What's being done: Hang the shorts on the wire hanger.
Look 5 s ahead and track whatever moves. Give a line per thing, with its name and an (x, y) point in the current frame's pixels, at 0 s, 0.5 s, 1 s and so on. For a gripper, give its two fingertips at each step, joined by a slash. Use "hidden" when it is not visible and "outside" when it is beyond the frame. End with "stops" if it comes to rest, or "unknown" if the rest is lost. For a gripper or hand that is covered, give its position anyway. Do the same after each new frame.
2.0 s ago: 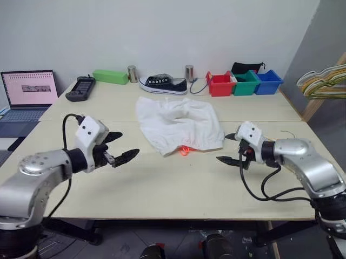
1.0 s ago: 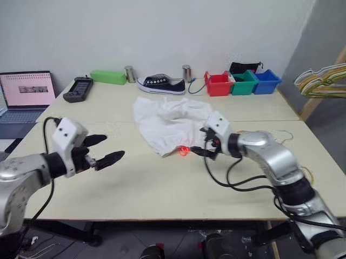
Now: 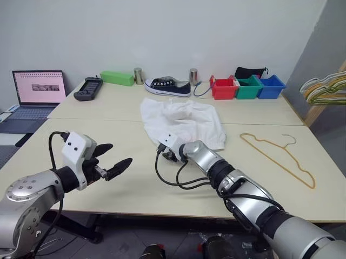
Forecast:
white shorts: (182, 125) (185, 129) (190, 141) (192, 149) (189, 149) (184, 149) (175, 154) (167, 163) (165, 165) (166, 164) (168, 163)
yellow wire hanger: (279, 155) (282, 157) (283, 157) (281, 156) (277, 154) (268, 149) (266, 149) (269, 150) (272, 151) (275, 152) (277, 153)
left gripper: (132, 159)/(113, 145) (132, 159)/(113, 145) (135, 164)/(120, 148) (141, 170)/(132, 152) (141, 171)/(138, 152) (139, 172)/(135, 160) (132, 185)/(128, 178) (123, 207)/(119, 201) (121, 213)/(117, 203) (122, 213)/(121, 195) (124, 214)/(124, 187)
right gripper: (163, 154)/(165, 151) (174, 162)/(176, 159) (203, 183)/(202, 171) (218, 193)/(212, 169) (210, 190)/(208, 164) (210, 186)/(210, 161) (209, 187)/(209, 161) (209, 190)/(208, 164) (213, 193)/(210, 170) (213, 193)/(211, 176) (214, 193)/(211, 181)

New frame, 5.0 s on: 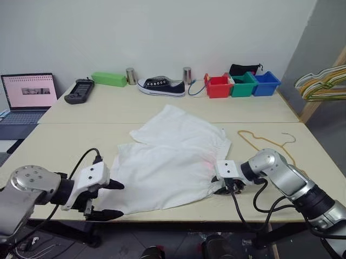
white shorts: (168, 163) (174, 168) (174, 170) (164, 173) (148, 180) stops
yellow wire hanger: (277, 153) (281, 155) (281, 155) (272, 151) (245, 139) (243, 140) (248, 132) (235, 111) (197, 107) (180, 104) (180, 104)
left gripper: (124, 214)/(124, 187) (130, 213)/(131, 186) (135, 207)/(136, 181) (175, 184)/(174, 159) (225, 156)/(217, 133) (221, 160)/(213, 137) (212, 156)/(203, 134) (182, 129)/(173, 111) (159, 110)/(155, 93) (161, 124)/(158, 106) (162, 131)/(162, 116)
right gripper: (214, 193)/(211, 181) (218, 206)/(219, 200) (227, 216)/(221, 199) (245, 171)/(254, 153) (264, 158)/(275, 140) (264, 155)/(269, 147) (263, 150)/(265, 147) (256, 135)/(257, 132) (230, 110)/(231, 108) (215, 103)/(215, 100) (215, 101)/(215, 99)

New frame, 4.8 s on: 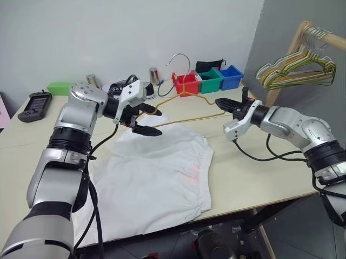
yellow wire hanger: (181, 104) (179, 103) (180, 104) (183, 106) (185, 109) (185, 109) (184, 108) (184, 108) (183, 115) (181, 123) (185, 120)
left gripper: (162, 133)/(162, 114) (163, 127)/(163, 120) (163, 129)/(162, 118) (163, 132)/(161, 115) (162, 133)/(158, 116) (162, 132)/(158, 119) (162, 130)/(159, 122) (162, 128)/(161, 126) (161, 125)/(160, 122) (161, 120)/(159, 117) (166, 111)/(165, 108)
right gripper: (215, 102)/(216, 100) (214, 100)/(214, 98) (215, 100)/(215, 98) (216, 101)/(217, 99) (217, 102)/(218, 100) (217, 102)/(218, 100) (217, 102)/(218, 100) (216, 101)/(217, 99) (215, 114)/(218, 102) (213, 131)/(218, 106) (203, 140)/(211, 121)

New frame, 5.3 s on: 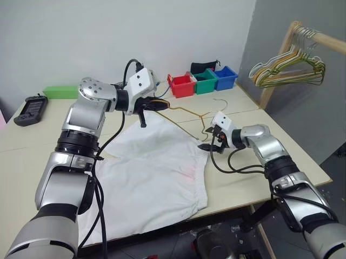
yellow wire hanger: (187, 118) (187, 118) (188, 117) (190, 114) (194, 110) (198, 105) stops
left gripper: (169, 107)/(168, 104) (169, 108)/(169, 105) (168, 108)/(168, 104) (167, 108)/(166, 102) (169, 108)/(167, 97) (170, 108)/(167, 92) (170, 111)/(167, 92) (172, 113)/(168, 91) (175, 116)/(170, 90) (173, 114)/(170, 95) (169, 109)/(169, 100)
right gripper: (197, 146)/(205, 131) (190, 141)/(199, 129) (189, 136)/(194, 128) (196, 127)/(198, 124) (204, 120)/(206, 117) (212, 112)/(214, 109) (215, 110)/(217, 106) (216, 109)/(218, 103) (217, 109)/(219, 100) stops

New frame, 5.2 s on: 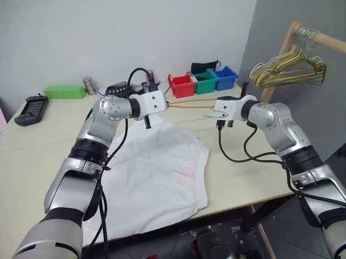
white shorts: (148, 180) (148, 180) (148, 180) (149, 180) (149, 180) (149, 180) (149, 179) (155, 176) (162, 172) (171, 171) (176, 170)
yellow wire hanger: (199, 105) (203, 106) (208, 107) (207, 107) (207, 107) (207, 110) (217, 114) (247, 154) (263, 188) (269, 197) (280, 204)
left gripper: (168, 106)/(168, 102) (170, 106)/(170, 103) (173, 106)/(173, 103) (172, 106)/(172, 102) (172, 106)/(172, 102) (174, 109)/(172, 97) (171, 115)/(161, 93) (171, 157)/(157, 136) (175, 175)/(161, 152) (179, 176)/(164, 153) (181, 177)/(167, 153)
right gripper: (215, 108)/(217, 99) (224, 115)/(226, 98) (233, 123)/(236, 100) (231, 117)/(233, 98) (232, 108)/(232, 98) (233, 106)/(233, 102) (237, 131)/(239, 128) (257, 201)/(257, 197) (271, 250)/(272, 246) (275, 258)/(277, 255) (284, 258)/(286, 258)

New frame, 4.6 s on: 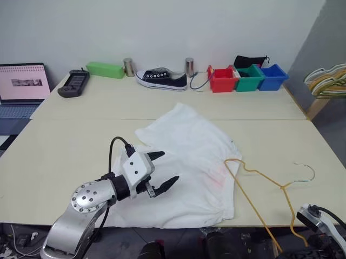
white shorts: (173, 171) (177, 170) (178, 169) (178, 169) (178, 167) (178, 166) (178, 165) (178, 164) (175, 164) (173, 163) (172, 163)
yellow wire hanger: (270, 198) (282, 205) (294, 215) (283, 211) (287, 216) (286, 215) (272, 206) (267, 197) (258, 194) (250, 185) (247, 176)
left gripper: (180, 176)/(165, 153) (181, 177)/(168, 153) (184, 180)/(171, 155) (185, 179)/(172, 154) (184, 182)/(172, 157) (184, 184)/(172, 159) stops
right gripper: (276, 258)/(277, 256) (287, 258)/(288, 258) (298, 258)/(300, 258) (287, 258)/(288, 258) (289, 258)/(291, 258) (284, 258)/(286, 258) (258, 258)/(259, 258) (243, 247)/(243, 244) (241, 246)/(242, 242) (236, 233)/(237, 229) (234, 221)/(235, 219)

